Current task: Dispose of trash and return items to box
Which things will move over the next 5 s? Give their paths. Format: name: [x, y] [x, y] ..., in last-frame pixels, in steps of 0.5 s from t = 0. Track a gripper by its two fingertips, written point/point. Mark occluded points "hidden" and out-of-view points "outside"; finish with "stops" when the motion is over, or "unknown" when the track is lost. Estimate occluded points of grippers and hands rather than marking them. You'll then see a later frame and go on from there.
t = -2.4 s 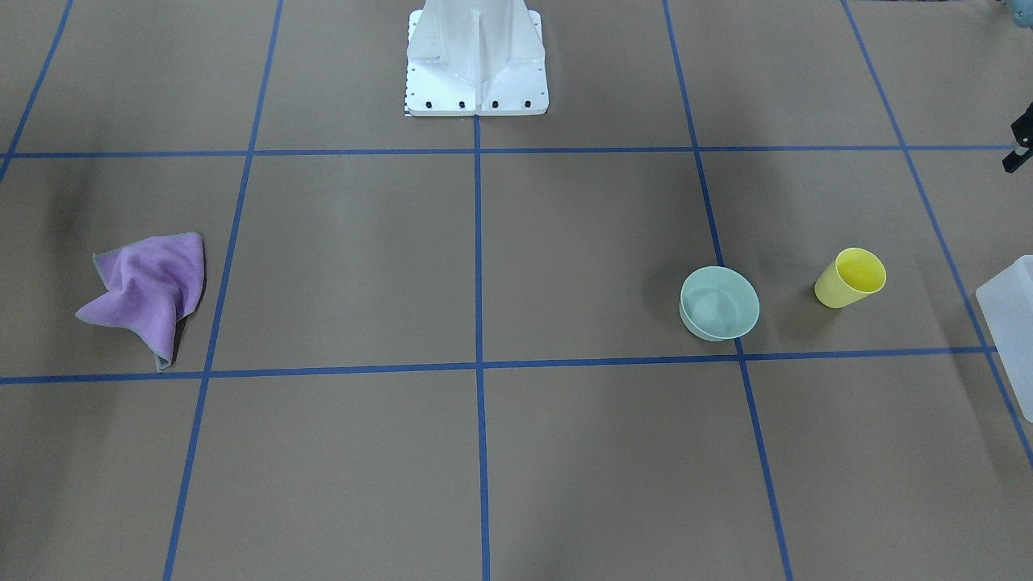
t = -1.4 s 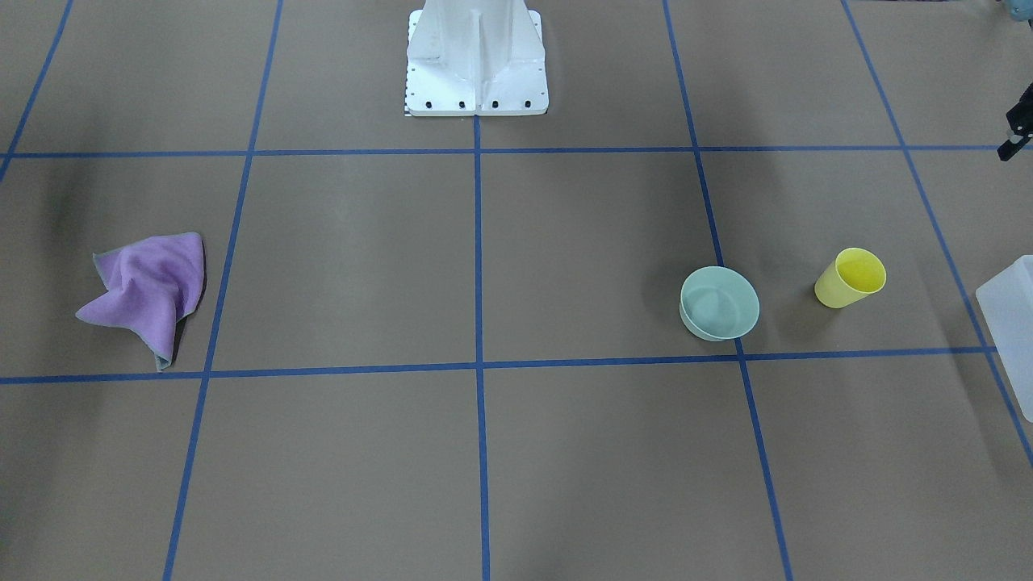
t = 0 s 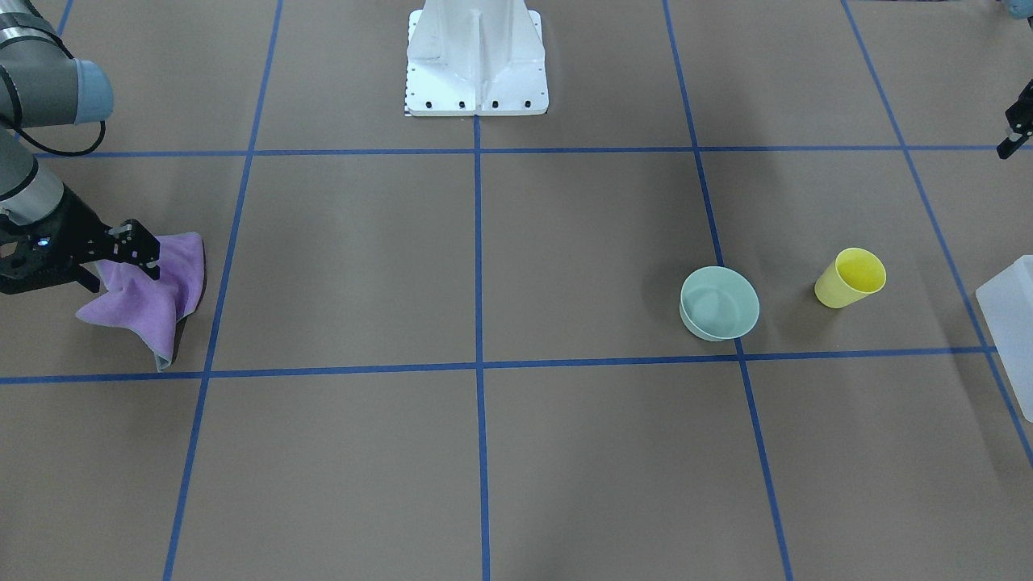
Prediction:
robot's left gripper: outside/[1002, 156] outside/[1002, 156] outside/[995, 165] [1026, 210]/[963, 201] [1018, 233]/[955, 225] [978, 267]/[914, 264] [933, 276]/[873, 275] [914, 276]/[860, 275] [895, 277]/[862, 277] [869, 269]/[868, 268] outside
robot's right gripper: [162, 271]/[103, 282] [145, 278]/[135, 280] outside outside outside outside outside outside outside outside outside

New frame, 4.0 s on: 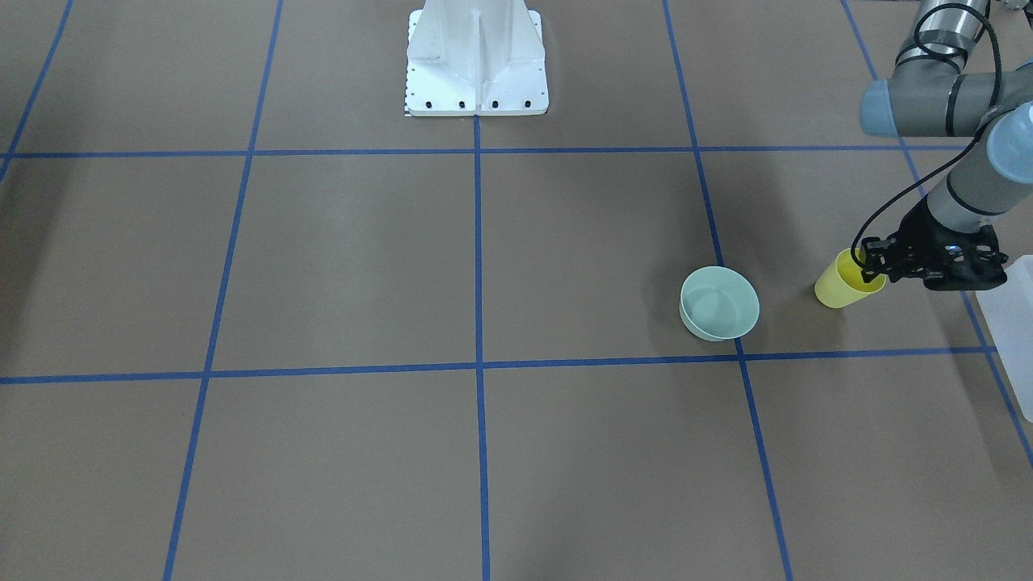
robot's left gripper: [894, 277]/[862, 277] [871, 269]/[870, 268] outside outside outside outside outside outside outside [961, 292]/[918, 301] [795, 283]/[757, 288]
robot's right gripper: outside outside outside outside outside outside outside outside outside outside [14, 272]/outside

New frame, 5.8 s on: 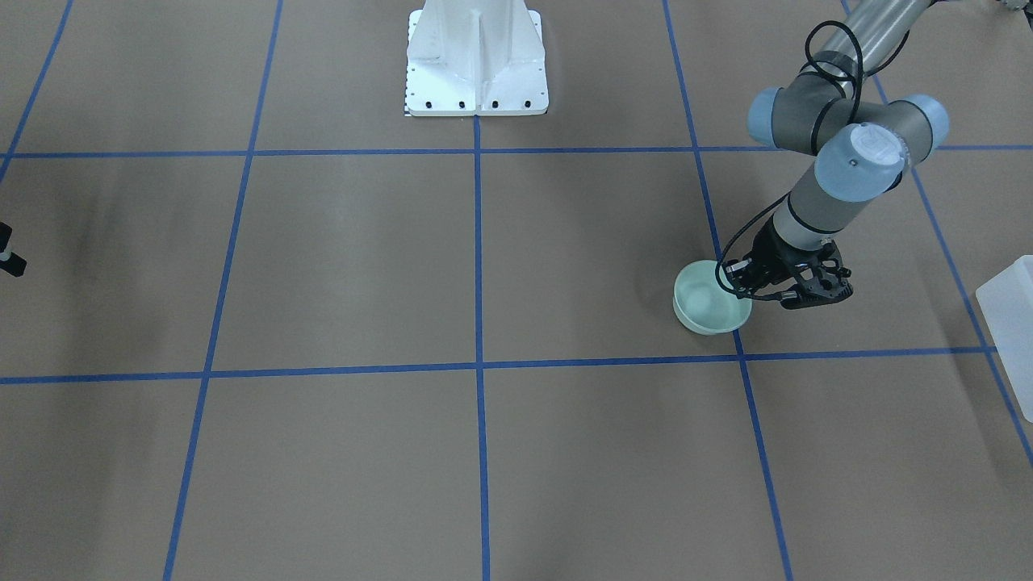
mint green bowl: [712, 297] [782, 294] hidden hidden hidden hidden hidden hidden hidden hidden hidden
robot's left gripper: [746, 293]/[736, 295] [793, 291]/[791, 291] outside outside outside outside outside/[986, 227] [978, 211]/[910, 206] [979, 209]/[912, 204] [987, 207]/[918, 193] [989, 206]/[920, 189]
robot's right gripper: [29, 265]/outside [28, 266]/outside [29, 268]/outside [32, 272]/outside [36, 271]/outside [37, 256]/outside [19, 249]/outside outside outside outside outside

